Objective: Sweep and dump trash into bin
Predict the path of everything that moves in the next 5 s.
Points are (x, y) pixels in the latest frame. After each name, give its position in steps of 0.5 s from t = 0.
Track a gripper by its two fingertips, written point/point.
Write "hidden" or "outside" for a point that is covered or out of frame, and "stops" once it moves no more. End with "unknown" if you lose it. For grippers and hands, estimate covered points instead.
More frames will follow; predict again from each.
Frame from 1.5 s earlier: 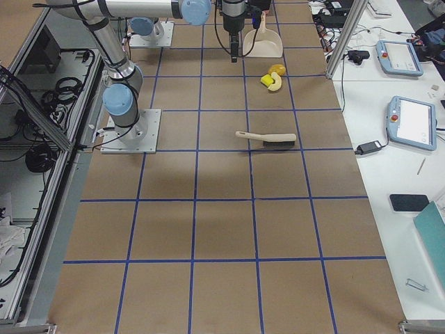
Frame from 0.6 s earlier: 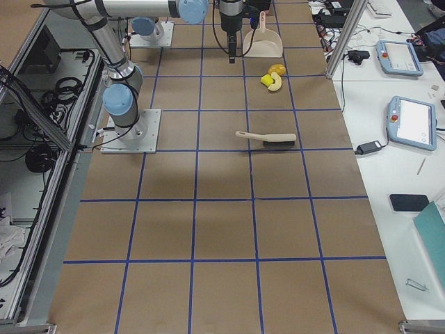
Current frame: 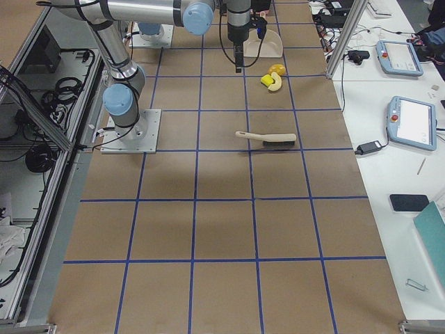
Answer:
robot's left gripper: outside outside outside/(252, 1) (270, 10)/(256, 11) (269, 13)/(255, 14) (268, 15)/(254, 15) (267, 18)/(254, 18) (268, 19)/(255, 20) (265, 21)/(259, 21) stops
robot's right gripper: (238, 58)/(238, 72) (244, 87)/(247, 103) (246, 106)/(248, 123) (248, 118)/(248, 134) (245, 125)/(245, 141) (243, 129)/(243, 143) (243, 131)/(243, 143) (245, 132)/(245, 143) stops

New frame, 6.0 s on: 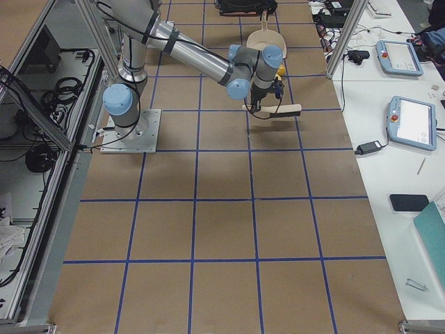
cream hand brush with black bristles: (277, 111) (274, 101) (270, 92) (268, 83) (267, 74) (267, 65) (266, 56) (262, 49) (260, 45) (263, 46) (266, 47)
orange-yellow potato-like lump: (277, 70) (277, 70) (277, 70) (278, 67) (278, 61) (278, 54) (277, 47) (273, 42) stops
yellow sponge piece: hidden hidden (267, 81) (267, 75) (266, 67) (265, 59) (264, 52) hidden hidden hidden (258, 47)
pale curved peel slice: (276, 82) (276, 81) (276, 81) (279, 78) hidden hidden hidden hidden (278, 48) (276, 46) (274, 44)
robot's right gripper: (251, 108)/(252, 113) (248, 95)/(248, 99) (246, 85)/(245, 89) (245, 78)/(244, 81) (247, 68)/(246, 71) (247, 58)/(246, 61) (243, 48)/(242, 52) (240, 43)/(239, 46) (237, 35)/(236, 39) (240, 35)/(239, 39) (245, 38)/(243, 41)

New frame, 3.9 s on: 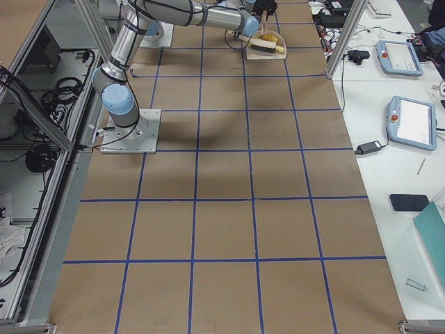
cream hand brush with black bristles: (259, 45) (262, 46) (265, 47) (269, 60) (272, 87) (275, 113) (276, 130) (275, 133) (275, 137) stops
robot's left gripper: (266, 22)/(261, 22) (266, 22)/(261, 22) (266, 22)/(261, 22) (268, 20)/(263, 20) (268, 8)/(263, 9) outside outside outside outside outside outside
robot's right gripper: (237, 37)/(236, 40) (239, 34)/(238, 38) (244, 37)/(243, 40) (248, 52)/(247, 55) (253, 87)/(253, 91) (250, 119)/(250, 123) (249, 126)/(249, 130) (248, 131)/(248, 135) (248, 135)/(248, 139) stops

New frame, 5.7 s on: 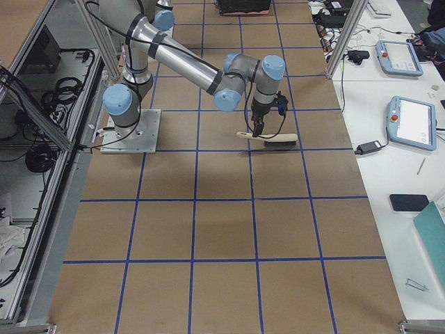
robot's right gripper: (254, 121)/(254, 136) (250, 88)/(251, 104) (248, 60)/(251, 75) (245, 52)/(248, 66) (242, 51)/(245, 65) stops

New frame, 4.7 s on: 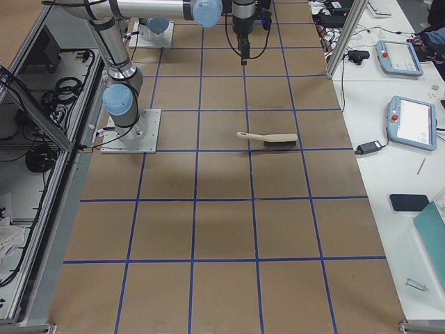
beige dustpan: hidden hidden hidden hidden hidden hidden (267, 5) (267, 15) (267, 26) (267, 37) (265, 40)
robot's left gripper: outside outside outside outside outside outside outside outside (266, 10)/(261, 10) (267, 16)/(262, 16) (268, 17)/(263, 17)

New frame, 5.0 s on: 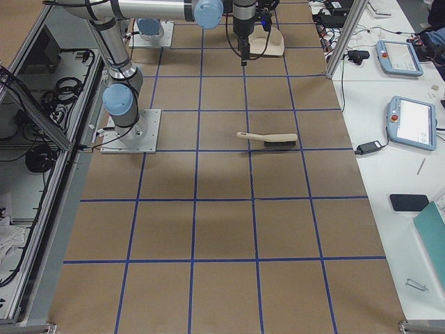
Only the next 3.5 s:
robot's left gripper: (268, 17)/(263, 17) (268, 18)/(263, 17) (270, 16)/(263, 16) (273, 5)/(262, 5) outside outside outside outside

